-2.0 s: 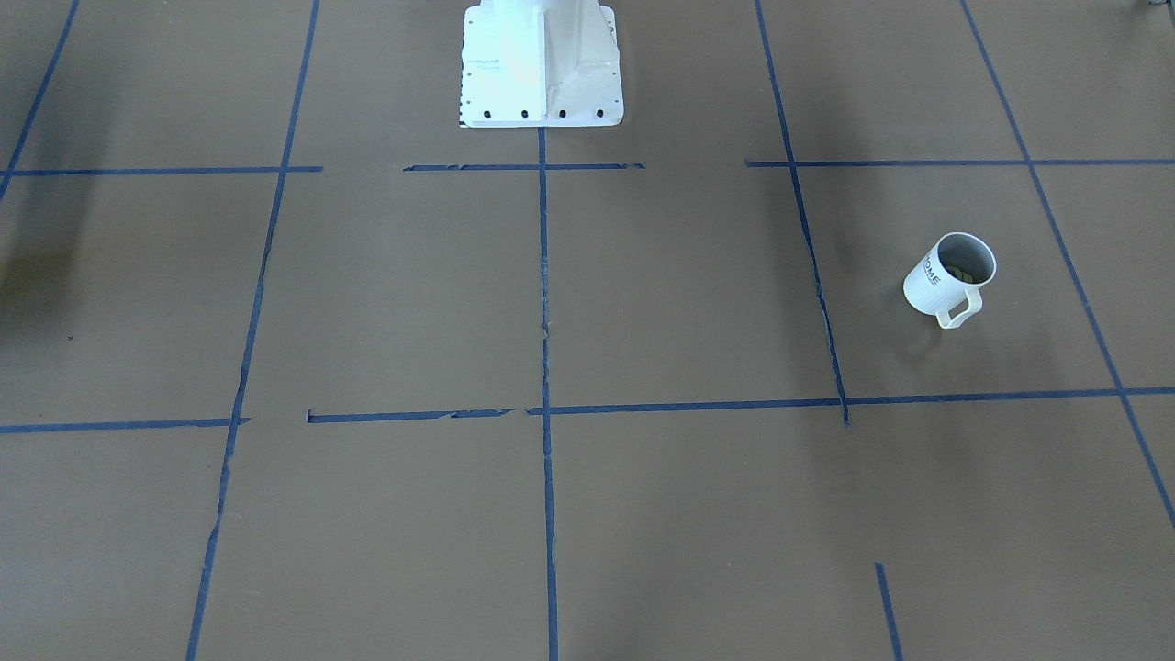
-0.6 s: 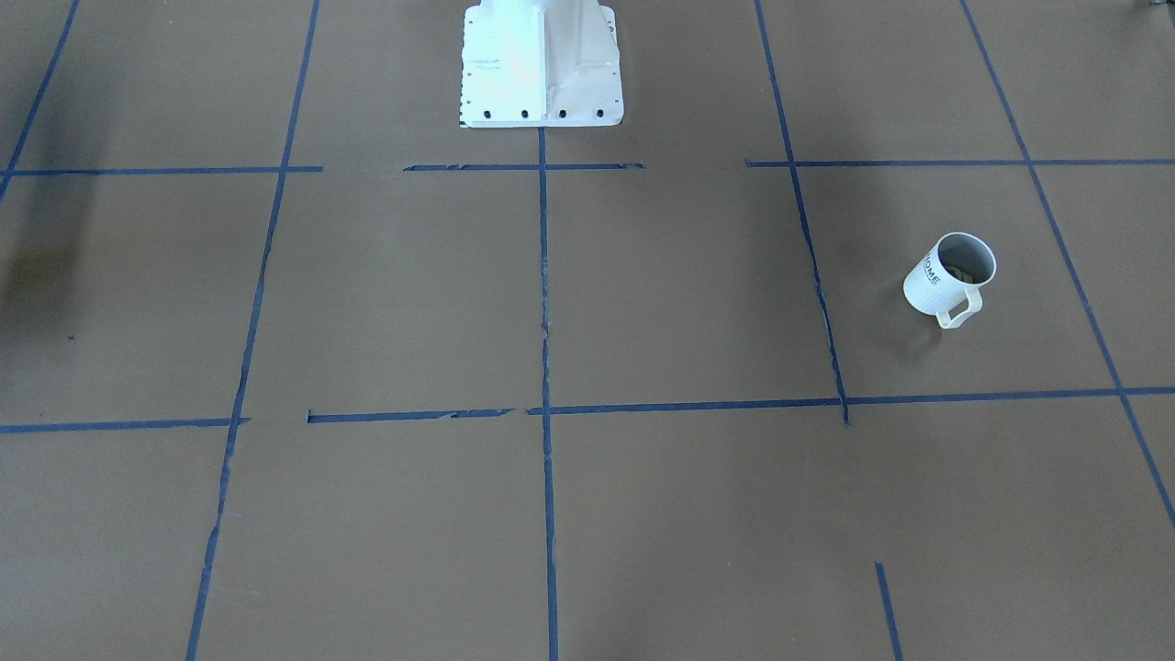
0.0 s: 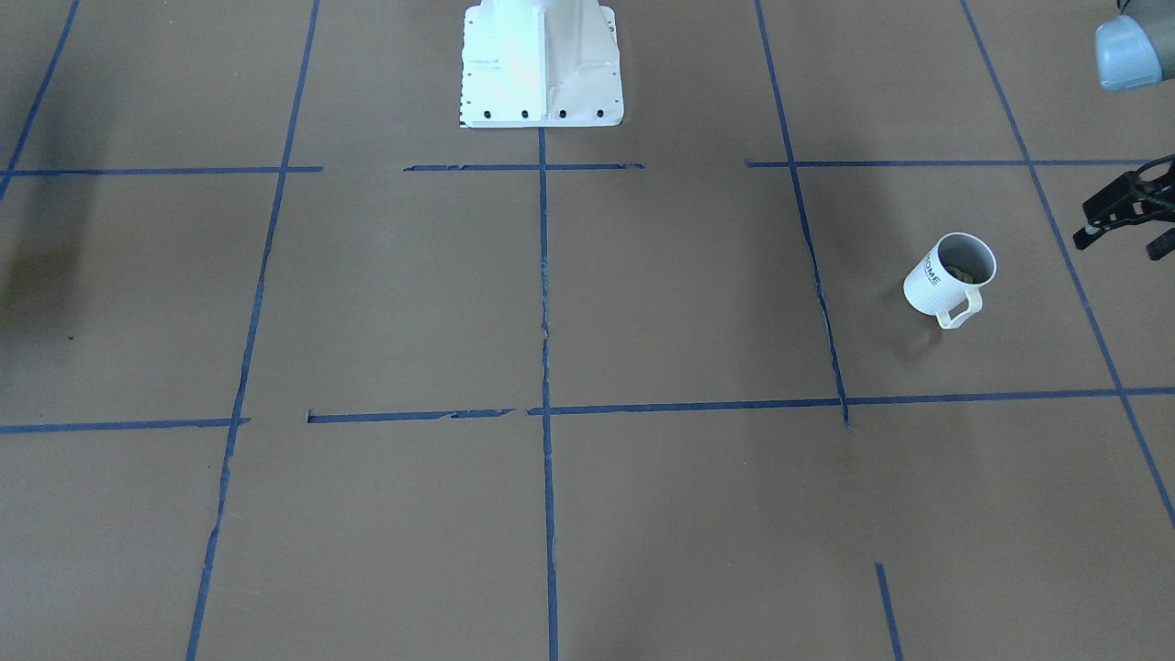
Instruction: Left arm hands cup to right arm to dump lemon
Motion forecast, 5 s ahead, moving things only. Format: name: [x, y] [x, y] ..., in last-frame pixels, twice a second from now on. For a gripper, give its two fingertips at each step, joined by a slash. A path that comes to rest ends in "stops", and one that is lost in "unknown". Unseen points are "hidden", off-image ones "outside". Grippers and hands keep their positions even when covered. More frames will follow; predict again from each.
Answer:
white mug: [949, 279] [949, 279] [949, 279] [948, 278] [942, 275] [936, 272] [918, 270] [853, 273] [784, 278] [715, 284] [665, 292]
lemon slices: [960, 275] [960, 275] [960, 275] [960, 275] hidden hidden hidden [865, 275] [793, 279] [721, 284] [671, 292]
robot's left gripper: [1147, 255]/[1079, 246] [1049, 278]/[988, 275] [1029, 275]/[969, 273] [1019, 275]/[966, 274] [982, 278]/[975, 277] [972, 270]/[970, 270] [959, 265]/[956, 265] [897, 267]/[894, 266] [820, 269]/[817, 269] [753, 274]/[750, 274] [696, 289]/[694, 289]
robot's right gripper: outside outside outside outside outside outside outside outside [70, 309]/outside [233, 315]/[165, 374] [426, 283]/[368, 338]

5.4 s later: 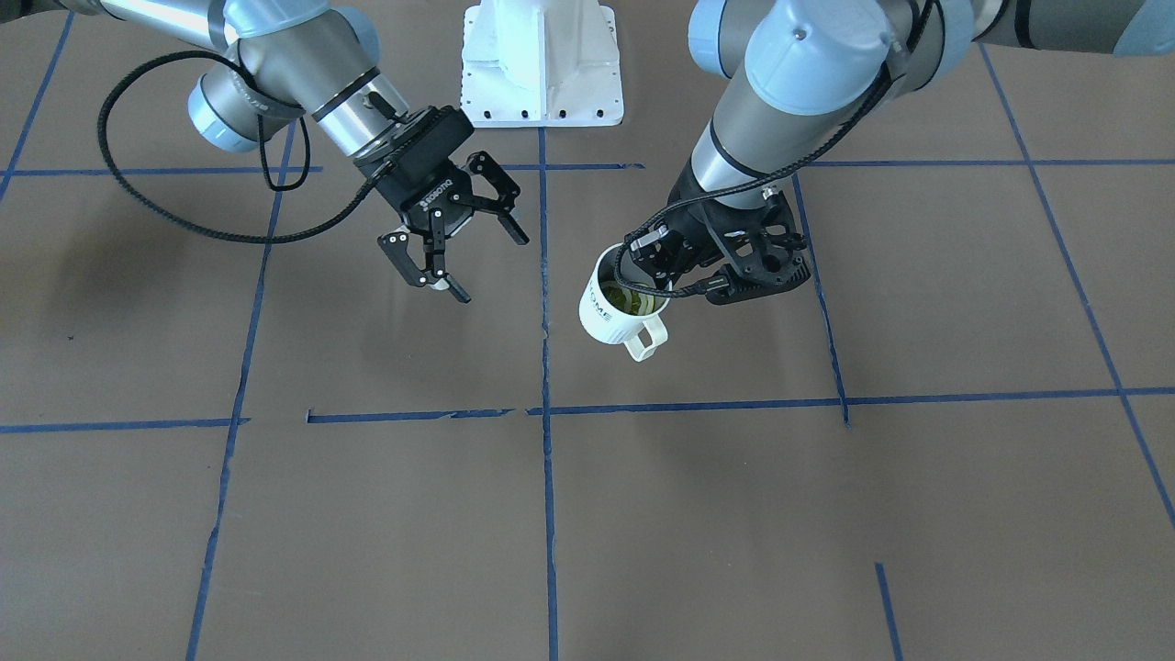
white mug: [624, 299] [599, 286] [573, 273] [556, 261] [547, 250] [538, 239] [538, 237] [531, 239] [508, 252] [443, 276] [298, 320]
lemon slices: [632, 301] [606, 287] [580, 273] [562, 261] [551, 249] [540, 237] [539, 236] [531, 240] [508, 255] [444, 280] [305, 323]
robot's left gripper: [658, 292]/[655, 293] [629, 283]/[626, 283] [601, 267]/[599, 267] [582, 252]/[579, 252] [568, 238]/[565, 238] [563, 229]/[560, 230] [560, 227]/[553, 228] [611, 219]/[549, 227] [718, 223]/[646, 230] [831, 268]/[760, 266] [946, 292]/[872, 280]
robot's right gripper: [522, 244]/[468, 298] [561, 227]/[508, 276] [567, 225]/[513, 272] [566, 225]/[513, 273] [565, 227]/[512, 274] [565, 227]/[512, 274] [566, 229]/[518, 271] [562, 231]/[514, 273] [555, 238]/[505, 280] [491, 283]/[434, 321] [347, 327]/[273, 357]

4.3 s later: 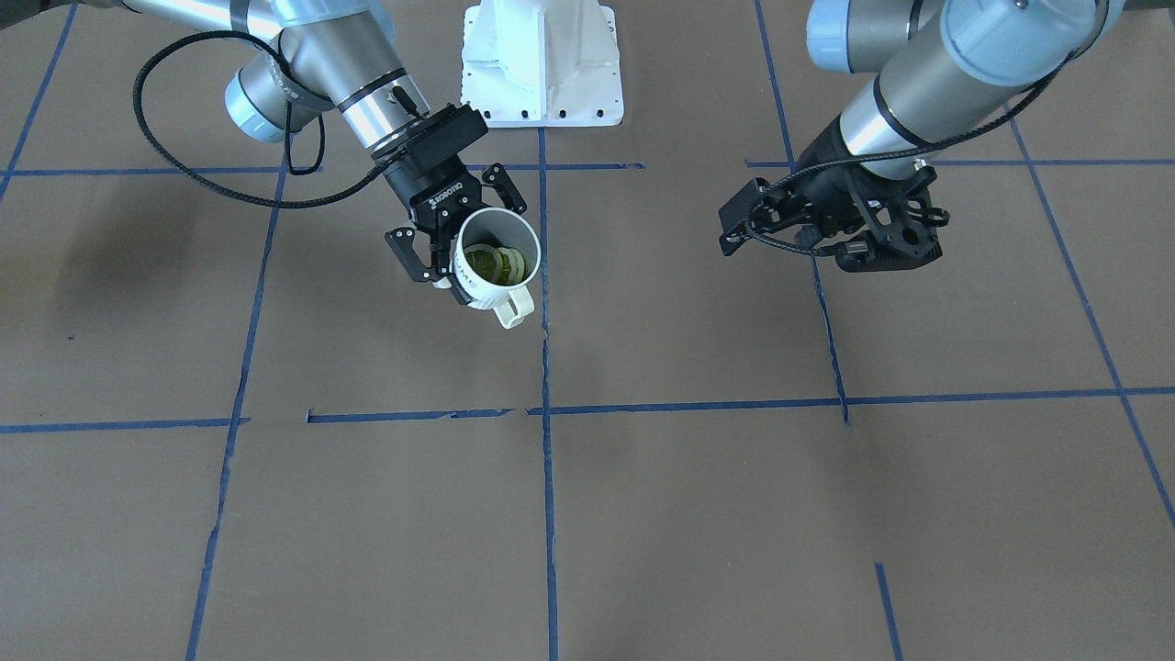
white mug: [494, 261] [349, 304] hidden hidden hidden hidden hidden hidden hidden hidden hidden
lemon slices: [494, 264] [354, 308] hidden hidden hidden hidden hidden hidden hidden hidden hidden
robot's left gripper: [793, 252]/[722, 254] [910, 288]/[836, 279] [967, 292]/[892, 280] [969, 292]/[894, 280] [968, 290]/[893, 278] [966, 286]/[891, 274] [966, 283]/[890, 270] [966, 279]/[890, 266] [963, 267]/[887, 253] stops
robot's right gripper: [523, 262]/[470, 302] [411, 320]/[343, 353] [211, 314]/[127, 336] [29, 261]/outside outside outside outside outside outside outside outside

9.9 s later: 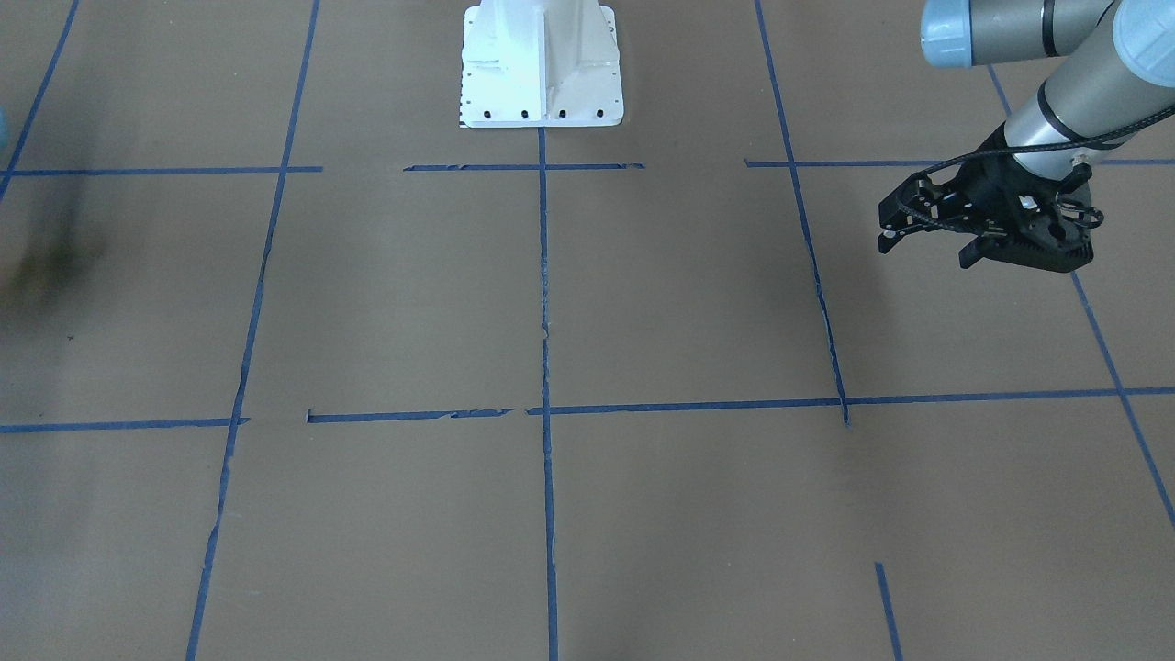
white mug: hidden hidden [222, 386] [333, 361] [443, 335] [529, 314] [545, 306] stops
robot's left gripper: [961, 264]/[884, 251] [958, 265]/[882, 251] [952, 268]/[876, 254] [898, 264]/[823, 257] [799, 258]/[725, 261] [729, 258]/[653, 266] [662, 256]/[584, 268] [625, 272]/[547, 291] [620, 277]/[544, 297] [611, 276]/[543, 296] [581, 290]/[570, 293]
robot's right gripper: outside [81, 379]/[2, 408] [280, 389]/[207, 426] [453, 368]/[389, 402] [531, 341]/[471, 372] [564, 318]/[506, 346] [578, 310]/[520, 338] stops

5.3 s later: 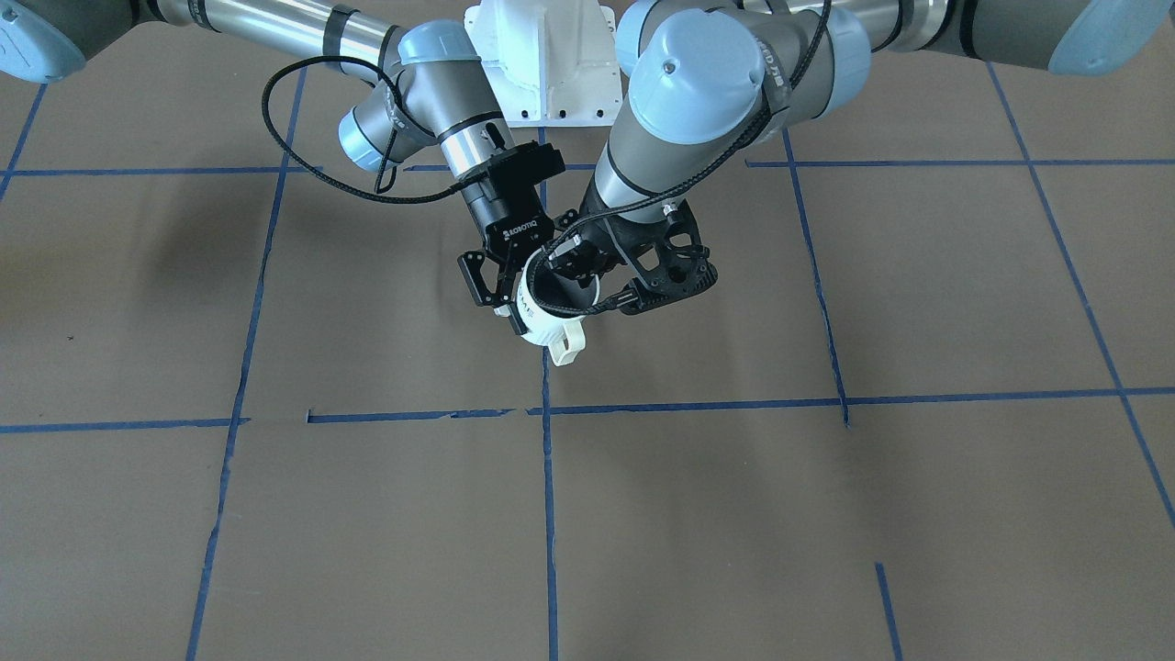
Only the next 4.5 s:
white mug: [554, 303] [553, 300] [554, 297] [577, 293] [630, 288] [752, 287] [875, 287] [945, 278] [978, 264] [977, 278]
robot's left gripper: [580, 291]/[573, 293] [579, 290]/[573, 291] [577, 287]/[572, 289] [588, 283]/[584, 284] [662, 278]/[659, 279] [834, 302]/[830, 303] [948, 285]/[945, 285] [988, 260]/[985, 260] [1011, 252]/[1008, 253] [1013, 269]/[1009, 269]
robot's right gripper: [584, 306]/[526, 334] [583, 304]/[518, 334] [582, 300]/[518, 331] [580, 299]/[517, 329] [579, 302]/[514, 332] [564, 322]/[496, 354] [482, 379]/[411, 411] [349, 401]/[271, 435] [163, 389]/[84, 418] [77, 365]/outside

